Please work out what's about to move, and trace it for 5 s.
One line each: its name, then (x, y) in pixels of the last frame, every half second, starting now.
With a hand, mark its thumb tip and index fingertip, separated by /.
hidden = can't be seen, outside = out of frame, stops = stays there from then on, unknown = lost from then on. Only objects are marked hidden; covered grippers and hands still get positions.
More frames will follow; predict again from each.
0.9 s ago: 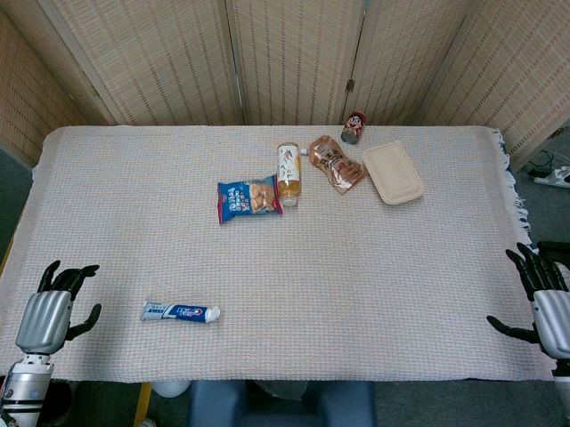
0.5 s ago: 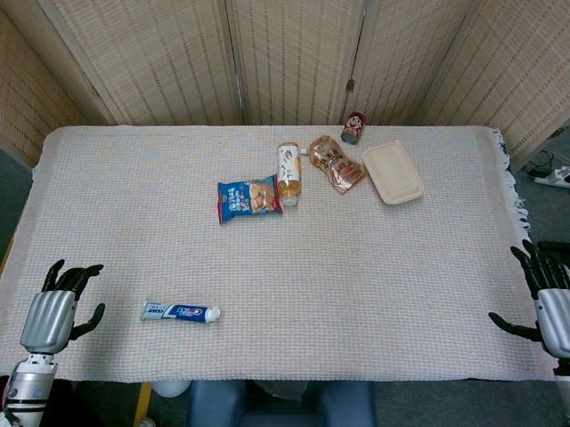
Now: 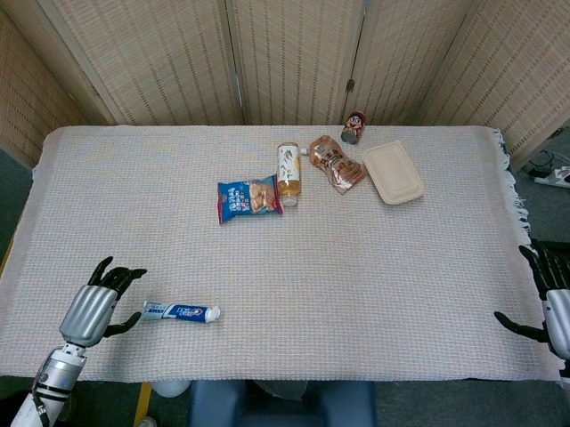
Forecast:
blue and white toothpaste tube: (181, 312) (181, 312) (181, 312) (181, 312) (181, 311) (186, 299) (222, 286) (252, 286) (257, 289) (254, 286) (255, 283)
left robot hand: (140, 313)/(146, 270) (176, 326)/(192, 290) (172, 324)/(183, 299) (170, 320)/(181, 300) (172, 318)/(179, 302) (179, 306)/(183, 293) (213, 295)/(218, 280) (240, 295)/(247, 280) (248, 297)/(254, 282) (243, 294)/(250, 279) (244, 293)/(250, 276)
right robot hand: (494, 313)/(520, 246) (493, 313)/(517, 246) (492, 313)/(515, 246) (492, 313)/(515, 246) (491, 313)/(514, 246) (481, 313)/(497, 246) (408, 304)/(394, 246) (333, 306)/(315, 262) (305, 315)/(285, 275) (309, 315)/(291, 276) (311, 312)/(294, 265)

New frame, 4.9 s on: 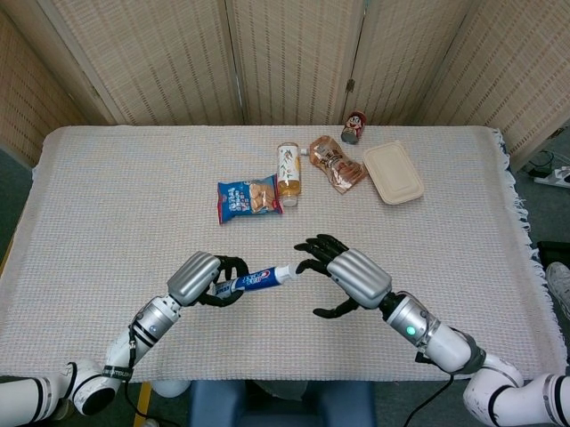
blue and white toothpaste tube: (252, 281) (269, 288) (277, 287) (275, 285) (273, 284) (271, 284) (270, 285) (264, 287) (250, 287) (247, 284) (248, 283)
left robot hand: (241, 291)/(247, 275) (256, 299)/(261, 282) (265, 297)/(271, 281) (265, 295)/(270, 278) (263, 294)/(268, 277) (261, 293)/(267, 277) (261, 294)/(267, 278) (254, 296)/(261, 280) (241, 295)/(248, 280) (230, 290)/(241, 259) (177, 280)/(183, 238)
right robot hand: (313, 311)/(297, 272) (299, 316)/(281, 238) (275, 320)/(256, 246) (271, 318)/(253, 246) (268, 318)/(252, 246) (267, 319)/(251, 247) (270, 320)/(254, 248) (289, 310)/(275, 235) (328, 294)/(320, 218) (356, 287)/(354, 215) (403, 290)/(406, 220)

